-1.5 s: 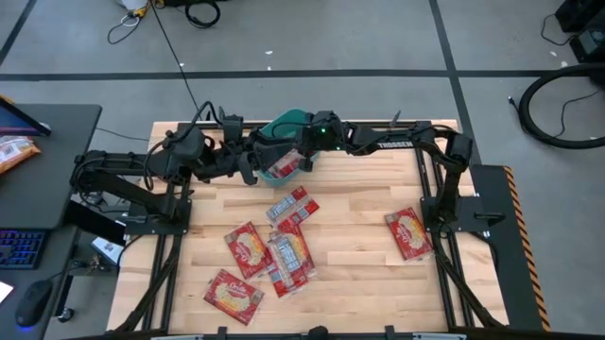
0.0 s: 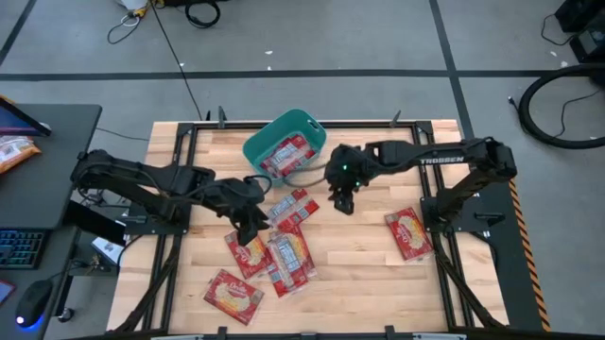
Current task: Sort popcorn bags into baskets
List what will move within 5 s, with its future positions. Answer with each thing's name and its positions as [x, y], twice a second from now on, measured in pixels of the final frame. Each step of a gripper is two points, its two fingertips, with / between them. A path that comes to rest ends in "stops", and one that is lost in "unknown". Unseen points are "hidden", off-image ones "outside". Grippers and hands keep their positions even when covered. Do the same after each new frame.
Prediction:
robot's left gripper: [268, 219]/[270, 226] [258, 240]/[259, 248] [251, 248]/[252, 260] [252, 248]/[252, 258] [256, 246]/[257, 257] [274, 251]/[274, 261] [294, 255]/[294, 266] [298, 256]/[297, 266] [298, 256]/[297, 266] [300, 257]/[300, 267] [298, 264]/[299, 272]
robot's right gripper: [328, 202]/[330, 193] [328, 228]/[329, 218] [320, 231]/[322, 221] [322, 236]/[325, 226] [321, 225]/[324, 215] [316, 210]/[324, 204] [317, 216]/[325, 215] [319, 213]/[325, 210] [343, 228]/[347, 222] [377, 218]/[381, 212] [394, 217]/[397, 209]

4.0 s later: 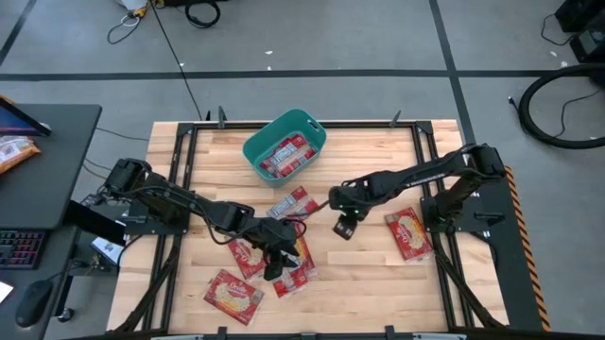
red popcorn bag: [408, 234] [408, 234] [408, 234] [408, 234] [383, 231] [351, 220] [335, 211] [335, 212] [334, 210] [332, 206] [328, 200]
robot's left gripper: [298, 256]/[297, 266] [300, 257]/[300, 267] [298, 264]/[299, 272] [295, 250]/[295, 259] [274, 223]/[272, 231] [273, 219]/[270, 227] [271, 225]/[269, 233] [271, 226]/[269, 233] [270, 228]/[268, 235] [270, 228]/[268, 235] [272, 218]/[269, 226]
robot's right gripper: [343, 228]/[347, 222] [377, 218]/[381, 212] [394, 217]/[397, 209] [396, 222]/[399, 212] [396, 227]/[400, 217] [338, 203]/[342, 193] [345, 198]/[352, 191] [341, 189]/[347, 181] [343, 194]/[346, 187] [345, 188]/[345, 188] [334, 179]/[334, 179]

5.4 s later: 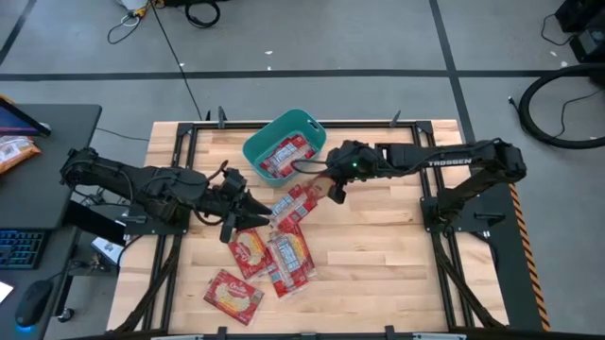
red popcorn bag: [316, 190] [302, 171] [274, 156] [277, 156] [280, 156] stops
robot's left gripper: [271, 213]/[270, 221] [258, 187]/[257, 197] [242, 170]/[242, 182] [239, 159]/[241, 172] [234, 140]/[240, 152] [249, 151]/[257, 162] [257, 191]/[262, 201] [259, 213]/[266, 223] [255, 232]/[261, 241] [249, 243]/[251, 255] [252, 248]/[253, 263]
robot's right gripper: [322, 174]/[322, 174] [307, 161]/[307, 161] [281, 143]/[281, 143] [271, 138]/[271, 137] [278, 140]/[278, 140] [304, 134]/[308, 130] [312, 149]/[314, 142] [312, 169]/[311, 161] [310, 203]/[310, 194] [313, 230]/[315, 222] [309, 252]/[312, 245]

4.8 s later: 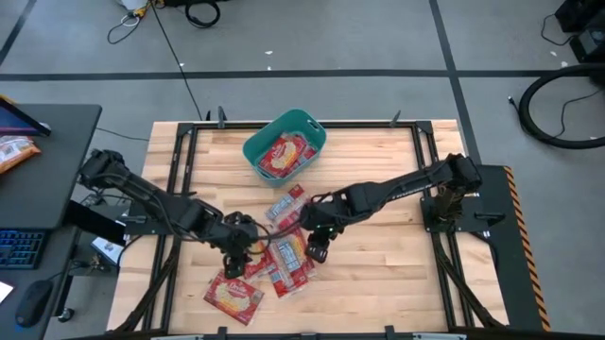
red popcorn bag: [286, 265] [286, 265] [286, 265] [285, 266] [286, 265] [293, 261] [294, 245] [295, 227] [300, 209] [304, 190] [311, 178]
red popcorn bag: [293, 251] [293, 251] [293, 251] [292, 251] [292, 250] [297, 245] [297, 229] [298, 210] [301, 190] [305, 171] [309, 153]
robot's left gripper: [250, 246]/[252, 260] [247, 254]/[249, 266] [255, 257]/[258, 267] [260, 259]/[263, 269] [259, 261]/[262, 270] [256, 259]/[259, 268] [258, 257]/[262, 266] [268, 258]/[271, 266] [281, 233]/[282, 239] [284, 202]/[287, 207] [286, 184]/[290, 191]
robot's right gripper: [310, 248]/[313, 240] [307, 256]/[311, 250] [304, 250]/[310, 242] [296, 254]/[302, 247] [295, 254]/[296, 252] [299, 245]/[300, 244] [301, 234]/[302, 233] [303, 211]/[303, 210] [309, 186]/[310, 185] [313, 170]/[313, 169] [317, 159]/[317, 159]

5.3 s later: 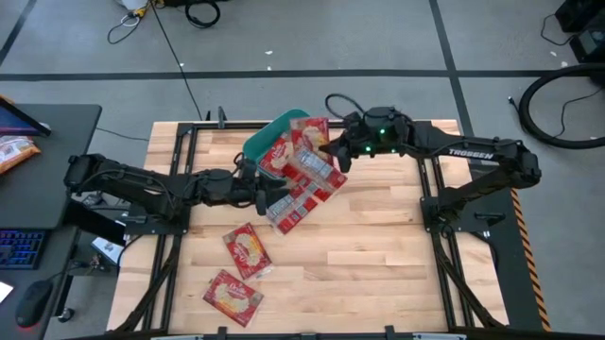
red popcorn bag: [315, 174] [305, 246] [304, 251] stops
red popcorn bag: [311, 144] [307, 146] [294, 143] [290, 145] [287, 149] [283, 149] stops
robot's left gripper: [286, 183]/[290, 190] [287, 185]/[291, 191] [285, 185]/[289, 192] [284, 202]/[286, 211] [284, 204]/[286, 213] [284, 207]/[286, 216] [281, 210]/[284, 219] [265, 215]/[270, 224] [247, 231]/[251, 240] [236, 254]/[236, 266] [229, 284]/[225, 297]
robot's right gripper: [319, 149]/[320, 148] [315, 148]/[315, 148] [299, 145]/[300, 144] [294, 143]/[295, 144] [298, 148]/[299, 149] [288, 144]/[295, 148] [298, 151]/[308, 153] [295, 167]/[302, 164] [298, 206]/[303, 198] [304, 221]/[307, 212] [307, 233]/[310, 223]

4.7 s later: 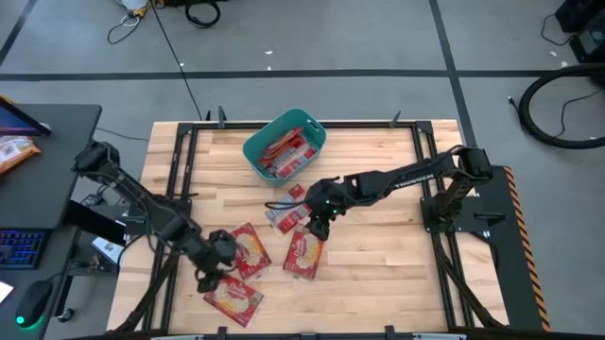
red popcorn bag: [247, 251] [247, 251] [247, 250] [254, 235] stops
red popcorn bag: [233, 298] [233, 298] [236, 296] [244, 274] stops
robot's left gripper: [230, 266]/[229, 279] [228, 291]/[223, 304] [232, 289]/[228, 303] [241, 261]/[243, 273] [242, 258]/[242, 271] [232, 270]/[232, 283] [225, 263]/[229, 273] [222, 259]/[229, 265] [230, 249]/[236, 255] [235, 233]/[240, 243] [239, 224]/[245, 234]

